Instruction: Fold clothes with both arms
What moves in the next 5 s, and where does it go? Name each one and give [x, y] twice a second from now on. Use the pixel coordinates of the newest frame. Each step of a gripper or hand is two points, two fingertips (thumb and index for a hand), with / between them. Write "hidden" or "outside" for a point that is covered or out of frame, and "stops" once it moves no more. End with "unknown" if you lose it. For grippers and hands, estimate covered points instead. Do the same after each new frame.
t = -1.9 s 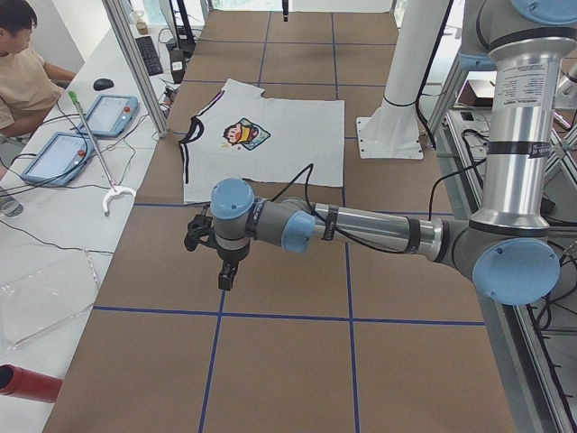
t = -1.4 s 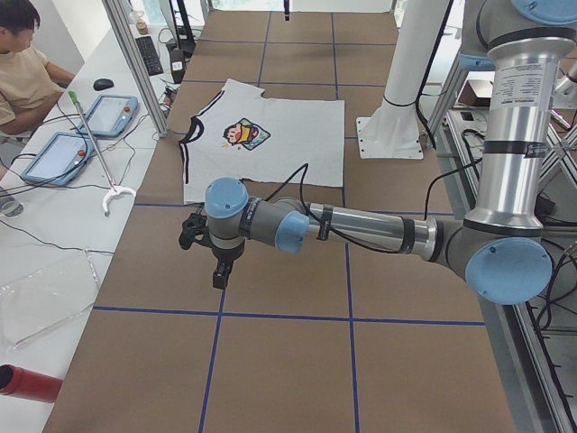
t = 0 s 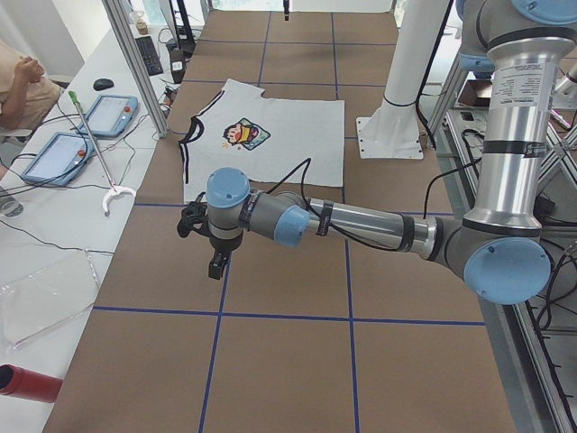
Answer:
hand on the left: [31, 59]/[38, 61] [30, 61]/[37, 65] [27, 64]/[36, 69] [26, 65]/[35, 70] [24, 66]/[33, 72] [22, 66]/[31, 72] [20, 66]/[29, 73] [16, 66]/[25, 72] [12, 66]/[20, 71] stops
hand on the right: [35, 61]/[40, 69] [32, 59]/[34, 66] [27, 55]/[25, 61] stops
robot's left gripper: [219, 275]/[231, 246] [217, 272]/[230, 244] [216, 270]/[230, 242] [216, 269]/[230, 242] [215, 269]/[229, 242] [214, 270]/[228, 242] [214, 269]/[228, 242] [214, 265]/[229, 238] [218, 262]/[232, 235] [218, 262]/[232, 235] [213, 246]/[225, 219]
robot's right gripper: [287, 22]/[287, 14] [279, 34]/[280, 26] [253, 56]/[255, 48] [229, 74]/[234, 66] [225, 81]/[231, 74] [227, 83]/[231, 79] [228, 82]/[229, 82] [224, 91]/[224, 90] [219, 109]/[219, 109] [213, 106]/[213, 106] [212, 106]/[216, 103]

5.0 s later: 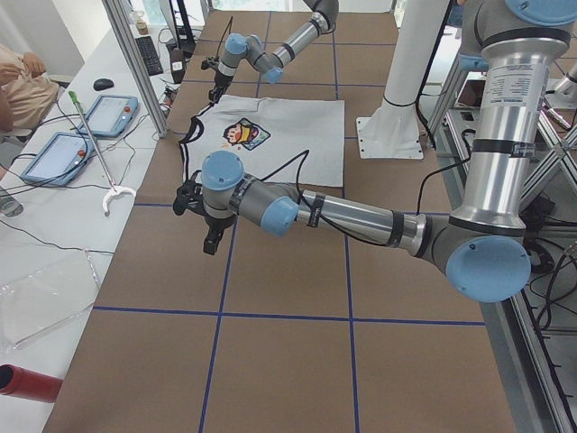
robot's left gripper: [213, 248]/[225, 221] [213, 209]/[221, 184] [196, 207]/[202, 185] [178, 209]/[184, 188] [183, 201]/[188, 185] [187, 201]/[190, 190] [189, 203]/[191, 194] [187, 204]/[190, 194] [187, 204]/[189, 195] [187, 203]/[189, 197] [189, 197]/[189, 197]
robot's right gripper: [212, 106]/[216, 104] [225, 92]/[233, 87] [251, 64]/[258, 62] [259, 51]/[266, 50] stops

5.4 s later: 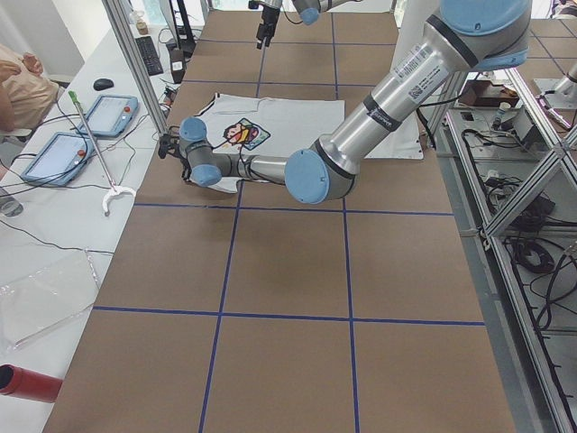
robot's left gripper: [189, 168]/[189, 168] [196, 144]/[196, 144] [190, 146]/[190, 145] [193, 148]/[194, 133] [220, 145]/[222, 129] [238, 147]/[240, 129] [239, 150]/[242, 132] [239, 152]/[242, 134] [240, 155]/[242, 137] [240, 156]/[242, 138] [250, 159]/[250, 141]
robot's right gripper: [259, 50]/[267, 48] [259, 51]/[267, 48] [259, 50]/[266, 48] [258, 51]/[266, 49] [274, 72]/[284, 68] [307, 98]/[316, 92] [327, 106]/[336, 99] [336, 107]/[344, 100] [339, 106]/[345, 101] [340, 105]/[344, 102] [343, 101]/[343, 101]

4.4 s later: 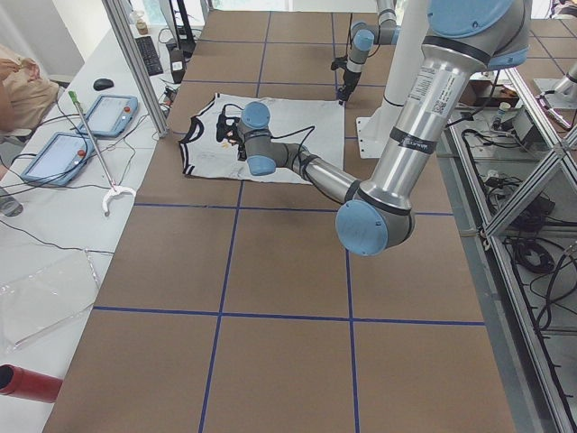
robot's left gripper: [240, 156]/[242, 138] [246, 158]/[247, 139] [284, 173]/[282, 156] [317, 185]/[313, 169] [342, 188]/[334, 171] [344, 190]/[337, 175] [342, 188]/[339, 182] [340, 182]/[340, 182] [349, 157]/[349, 157] [349, 137]/[349, 137] [294, 139]/[294, 139]
robot's right gripper: [340, 106]/[345, 102] [343, 102]/[343, 101] [343, 98]/[343, 98] [343, 97]/[344, 97] [343, 97]/[344, 97] [343, 97]/[344, 97] [343, 97]/[343, 97] [343, 96]/[344, 96] [347, 88]/[348, 88] [341, 78]/[341, 78] [302, 79]/[302, 79]

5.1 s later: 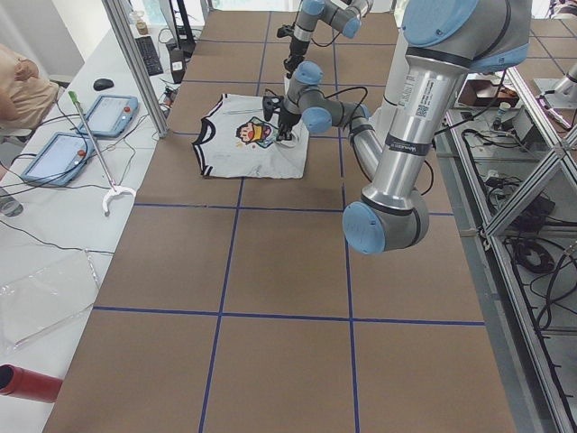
white printed T-shirt: [255, 135] [251, 135] [246, 135] [243, 136] stops
hand on the right: [23, 61]/[16, 72] [24, 61]/[17, 69] [25, 60]/[19, 65] [25, 60]/[19, 64] stops
robot's left gripper: [280, 140]/[280, 140] [239, 153]/[239, 153] [219, 164]/[219, 164] [209, 170]/[209, 170] [208, 170]/[208, 170] [206, 172]/[206, 172] [195, 177]/[197, 168] stops
robot's right gripper: [290, 79]/[291, 79] [261, 82]/[261, 82] [240, 88]/[240, 87] [233, 90]/[233, 90] [227, 87]/[227, 87] [223, 88]/[224, 88] [223, 90]/[234, 85] [254, 91]/[266, 87] [267, 95]/[279, 91] [271, 98]/[283, 94] [274, 99]/[282, 97]

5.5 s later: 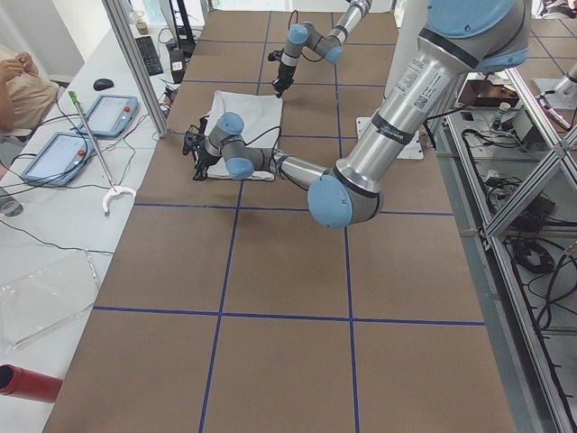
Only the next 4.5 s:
white printed T-shirt: [240, 136] [267, 126] [292, 117] [299, 118] [301, 118] [301, 118] [300, 119] [295, 124] [289, 129] [285, 133]
robot's left gripper: [195, 179]/[197, 169] [206, 167]/[208, 155] [245, 150]/[246, 131] [285, 140]/[282, 120] [299, 146]/[293, 125] [308, 155]/[300, 138] [306, 162]/[300, 149] [302, 165]/[298, 157] [281, 163]/[281, 163] [230, 164]/[230, 164]
robot's right gripper: [279, 97]/[279, 97] [304, 85]/[305, 85] [345, 86]/[346, 85] [364, 87]/[366, 85] [331, 79]/[343, 74] [297, 59]/[311, 56] [287, 57]/[301, 54] stops

